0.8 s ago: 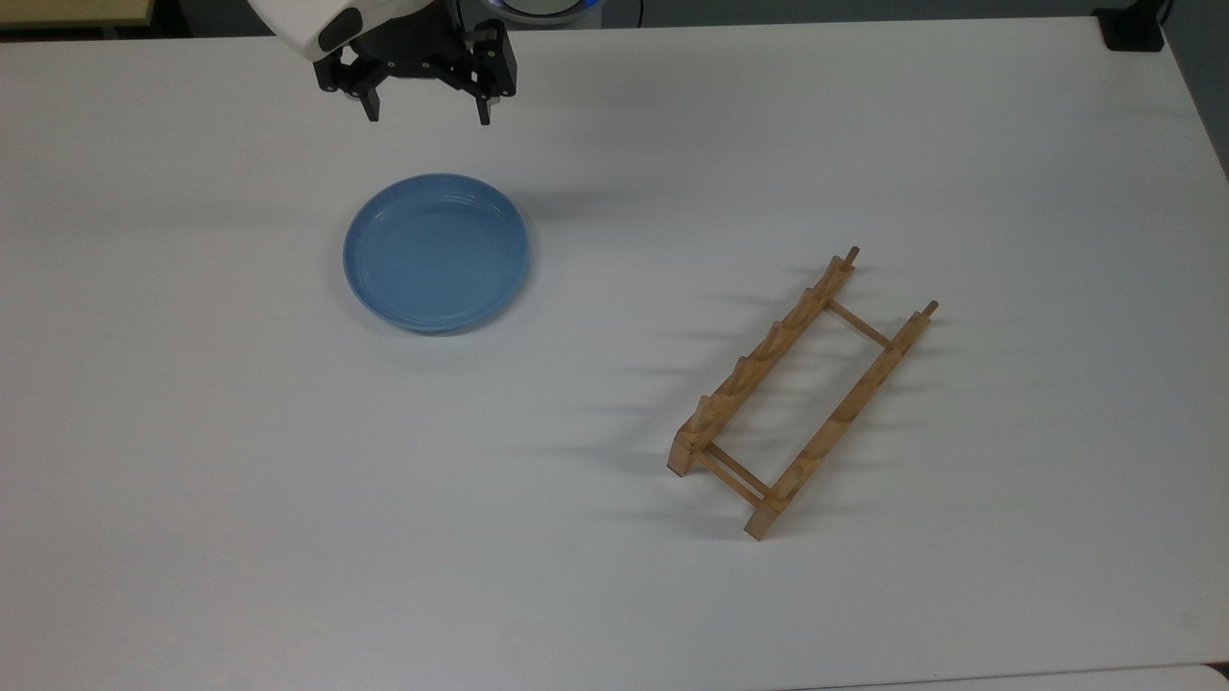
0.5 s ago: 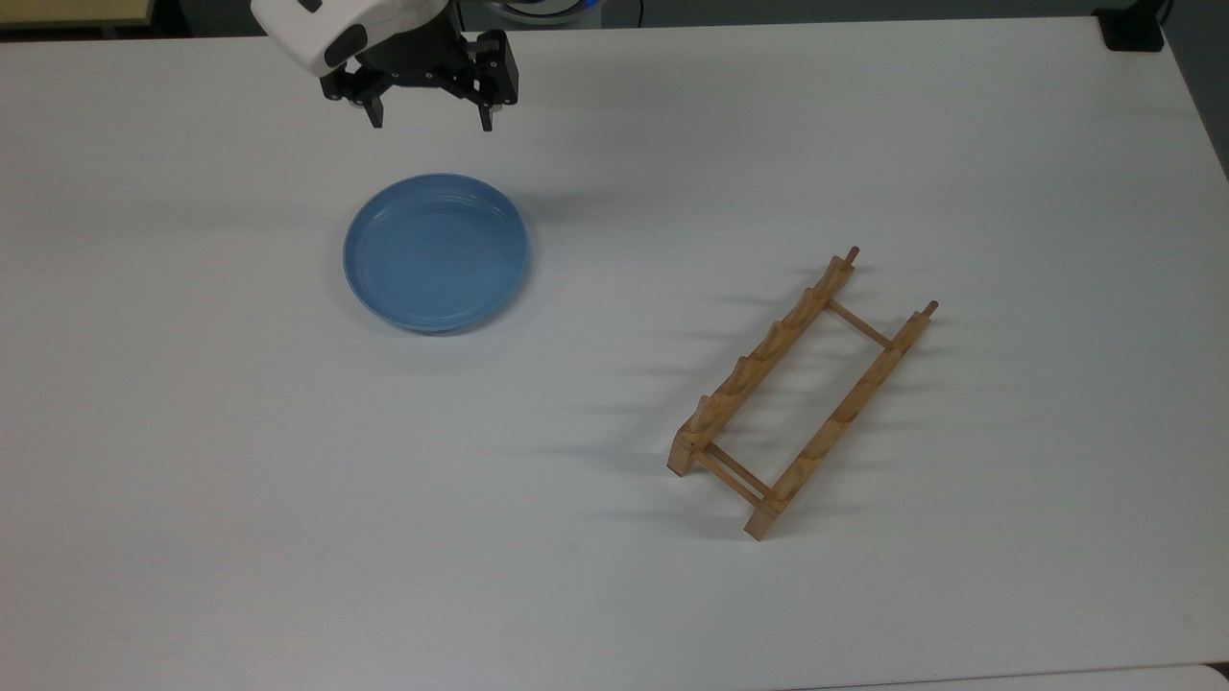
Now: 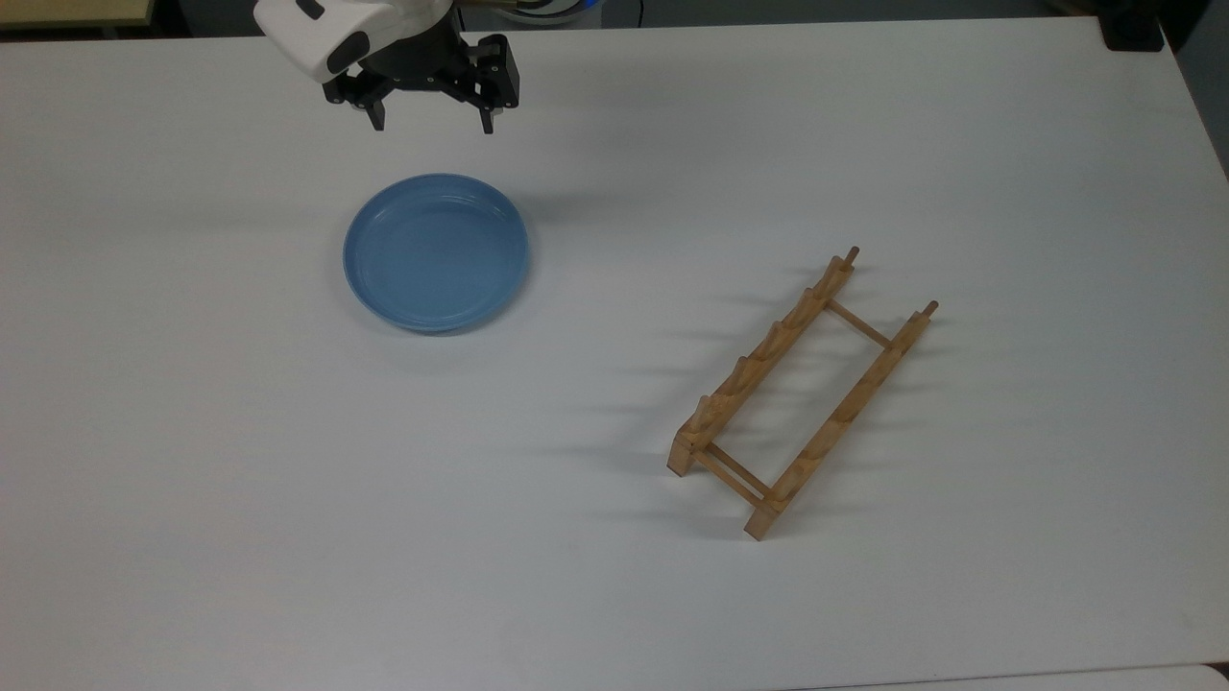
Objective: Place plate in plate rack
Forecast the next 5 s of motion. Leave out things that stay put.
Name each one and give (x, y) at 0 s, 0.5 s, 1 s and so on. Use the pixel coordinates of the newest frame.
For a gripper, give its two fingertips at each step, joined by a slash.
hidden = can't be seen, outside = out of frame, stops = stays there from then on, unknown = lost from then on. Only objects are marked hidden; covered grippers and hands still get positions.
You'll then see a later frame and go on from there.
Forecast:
blue plate: (436, 253) (436, 253) (436, 253) (436, 253) (436, 253) (440, 253) (452, 251) (457, 257) (440, 254) (442, 227) (544, 309)
gripper: (385, 122)/(484, 125) (379, 154)/(472, 154) (351, 224)/(430, 223) (328, 260)/(401, 258) (338, 265)/(389, 258) (344, 266)/(389, 259) (360, 265)/(377, 262) (367, 262)/(371, 262) (340, 257)/(344, 256) (317, 213)/(323, 212) (414, 244)/(419, 245)

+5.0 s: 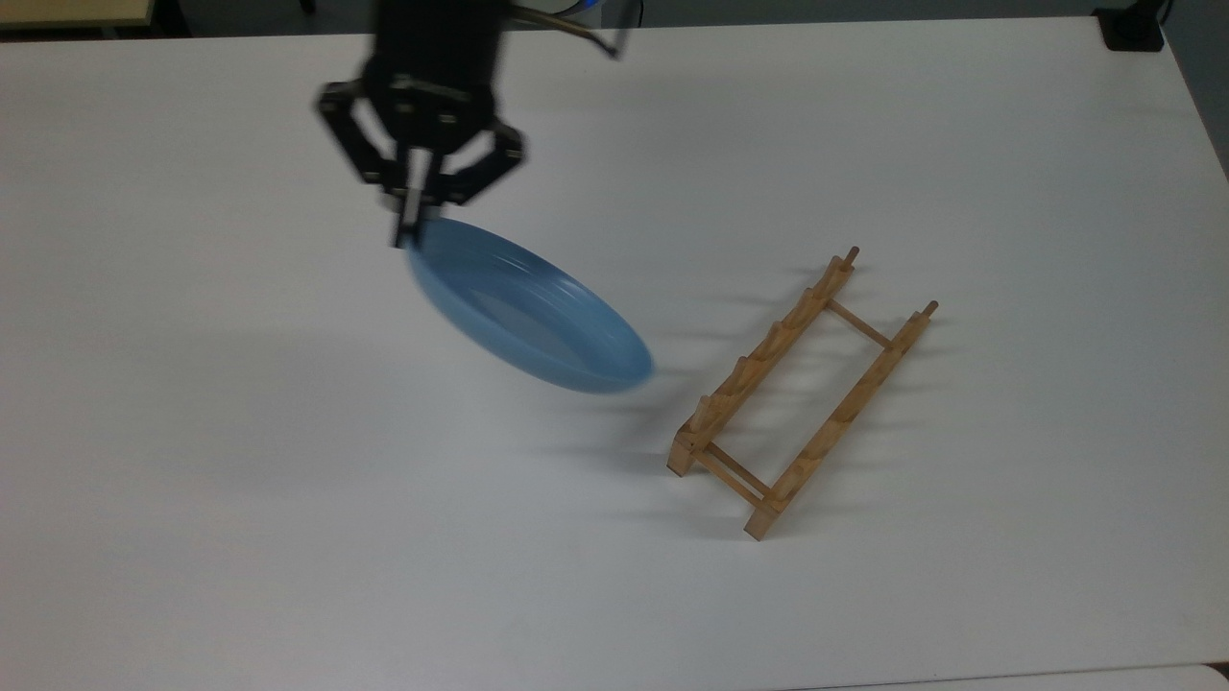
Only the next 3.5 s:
blue plate: (530, 305) (716, 352) (801, 350) (818, 351) (803, 348) stops
gripper: (397, 241)/(403, 243) (597, 273)/(602, 275) (703, 281)/(708, 283) (725, 294)/(730, 295) (718, 292)/(722, 294) (728, 288)/(734, 290) (703, 266)/(771, 294) (746, 218)/(848, 238)

